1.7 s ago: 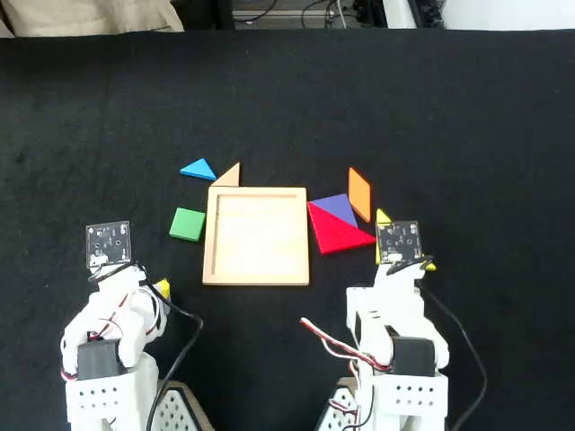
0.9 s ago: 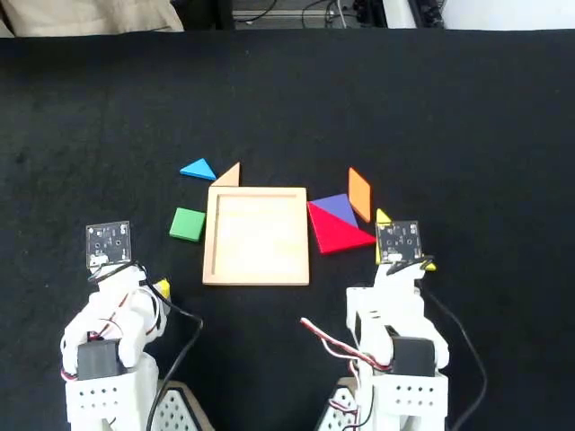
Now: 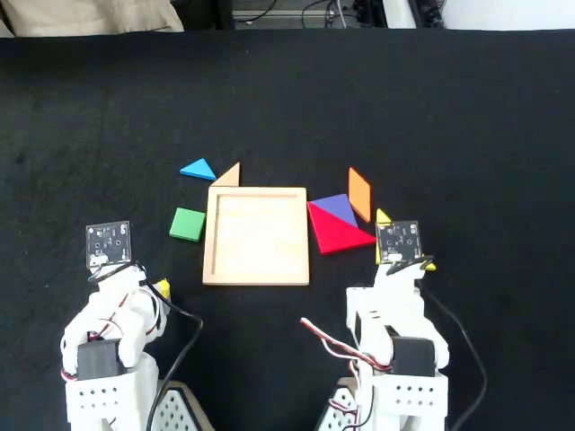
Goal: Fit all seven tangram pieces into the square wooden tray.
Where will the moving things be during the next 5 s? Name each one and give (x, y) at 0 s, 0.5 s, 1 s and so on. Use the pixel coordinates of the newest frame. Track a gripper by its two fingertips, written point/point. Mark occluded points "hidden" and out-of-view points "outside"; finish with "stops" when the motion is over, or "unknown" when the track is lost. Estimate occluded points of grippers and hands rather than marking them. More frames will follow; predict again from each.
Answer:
left gripper: (144, 289)/(158, 287) (144, 289)/(158, 287) (144, 289)/(158, 287) (144, 289)/(158, 287) (144, 289)/(158, 287) (145, 289)/(159, 287) (153, 289)/(167, 288) (156, 288)/(171, 289) (170, 256)/(192, 259) (194, 203)/(227, 210) (201, 176)/(241, 184)
right gripper: (377, 282)/(385, 282) (377, 282)/(385, 282) (377, 282)/(385, 282) (377, 282)/(385, 282) (377, 282)/(385, 282) (377, 282)/(385, 282) (377, 282)/(385, 282) (377, 282)/(385, 282) (378, 247)/(385, 247) (379, 188)/(386, 188) (375, 160)/(382, 160)

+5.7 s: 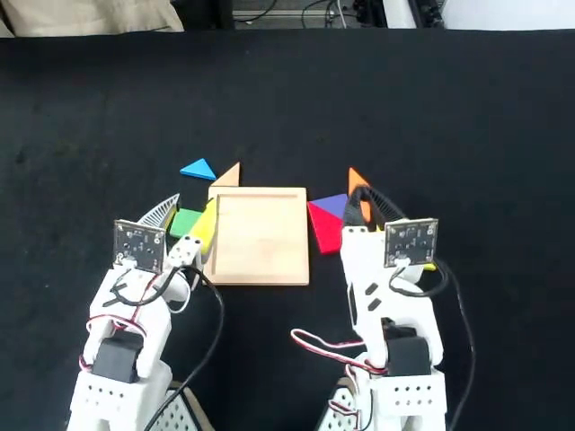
left gripper: (179, 194)/(217, 198) (171, 207)/(207, 209) (174, 218)/(211, 224) (170, 216)/(207, 218) (164, 212)/(201, 211) (160, 207)/(196, 201) (159, 203)/(195, 197) stops
right gripper: (358, 187)/(365, 186) (355, 195)/(361, 194) (358, 205)/(364, 203) (371, 212)/(381, 209) (358, 225)/(373, 218) (360, 238)/(380, 226) (388, 246)/(413, 229) (384, 252)/(409, 234) (382, 252)/(407, 233) stops

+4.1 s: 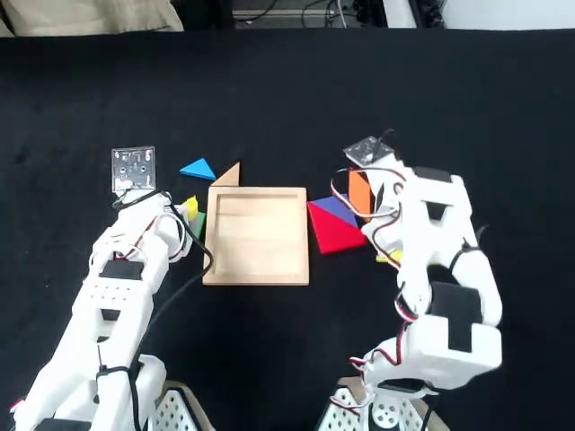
large yellow triangle: (398, 245) (398, 245) (398, 245) (397, 245) (394, 245) hidden hidden hidden (251, 242) (250, 244) (250, 254)
left gripper: (159, 203)/(195, 197) (159, 203)/(195, 197) (159, 203)/(195, 197) (159, 203)/(195, 197) (159, 203)/(195, 197) (158, 203)/(194, 197) (155, 204)/(191, 198) (146, 207)/(181, 198) (136, 209)/(171, 199) stops
right gripper: (382, 252)/(407, 233) (382, 252)/(405, 233) (382, 251)/(403, 234) (381, 250)/(402, 234) (380, 249)/(399, 233) (356, 235)/(375, 220) (327, 223)/(346, 208) (298, 228)/(317, 212) (269, 232)/(288, 216) (263, 220)/(278, 210) (272, 240)/(282, 232)

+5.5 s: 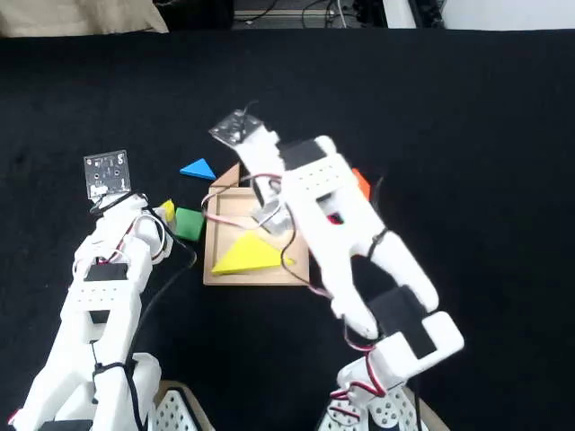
left gripper: (136, 210)/(171, 199) (136, 210)/(171, 199) (136, 210)/(171, 199) (141, 211)/(176, 203) (151, 212)/(186, 208) (152, 212)/(187, 208) (199, 233)/(231, 248) (226, 217)/(259, 230) (180, 210)/(214, 214) (162, 207)/(196, 207) (162, 207)/(196, 207)
right gripper: (270, 222)/(278, 215) (240, 230)/(247, 224) (276, 217)/(284, 212) (289, 219)/(296, 214) (272, 234)/(279, 229) (268, 239)/(275, 233) (359, 208)/(374, 206) (358, 230)/(379, 224) (327, 239)/(351, 223) (313, 242)/(338, 223) (310, 242)/(335, 223)

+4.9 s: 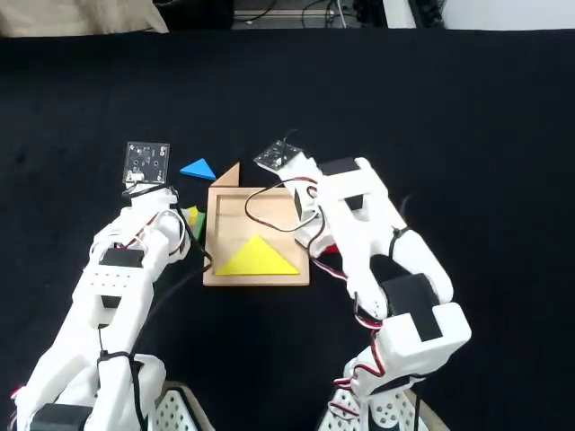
large red triangle: (328, 235) (321, 233) (319, 232) (321, 222) hidden hidden (237, 241) (238, 240) (238, 240) hidden (238, 240)
left gripper: (162, 207)/(196, 207) (164, 207)/(199, 207) (165, 207)/(199, 207) (155, 214)/(188, 212) (108, 242)/(139, 234) (92, 256)/(117, 247) (83, 264)/(104, 254) (133, 252)/(150, 247) (182, 244)/(195, 244) (230, 243)/(239, 247) (248, 233)/(255, 238)
right gripper: (312, 242)/(336, 224) (305, 242)/(329, 223) (305, 238)/(325, 223) (303, 229)/(319, 213) (280, 236)/(283, 214) (258, 245)/(253, 223) (243, 250)/(233, 224) (281, 209)/(283, 187) (319, 193)/(331, 177) (358, 214)/(373, 206) (374, 223)/(390, 218)

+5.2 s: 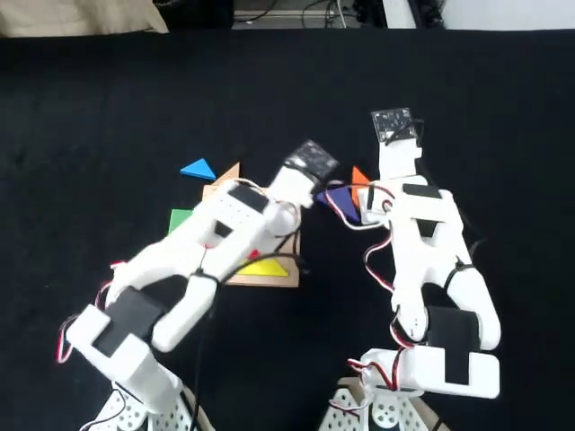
large yellow triangle: (247, 260) (247, 260) (247, 260) (247, 261) (247, 261) (249, 261) (246, 262) (243, 263) (247, 266) (257, 272) (265, 279)
large red triangle: (238, 240) (226, 237) (220, 237) (218, 238) (219, 238) (220, 238) (217, 238) (214, 239) (218, 242) (228, 248) (234, 254)
square wooden tray: (248, 236) (248, 236) (248, 236) (246, 237) (247, 237) (248, 237) (245, 237) (242, 238) (246, 241) (256, 247) (264, 253)
left gripper: (248, 227)/(255, 232) (228, 208)/(235, 212) (212, 202)/(219, 205) (186, 200)/(193, 201) (185, 236)/(193, 237) (199, 242)/(206, 243) (175, 237)/(182, 237) (166, 234)/(173, 233) stops
right gripper: (375, 224)/(391, 219) (375, 224)/(391, 219) (375, 224)/(391, 219) (351, 224)/(367, 219) (301, 222)/(319, 214) (293, 229)/(311, 220) (289, 230)/(305, 222) (284, 232)/(297, 226) (288, 236)/(300, 230) (299, 241)/(310, 236) (306, 248)/(318, 243)

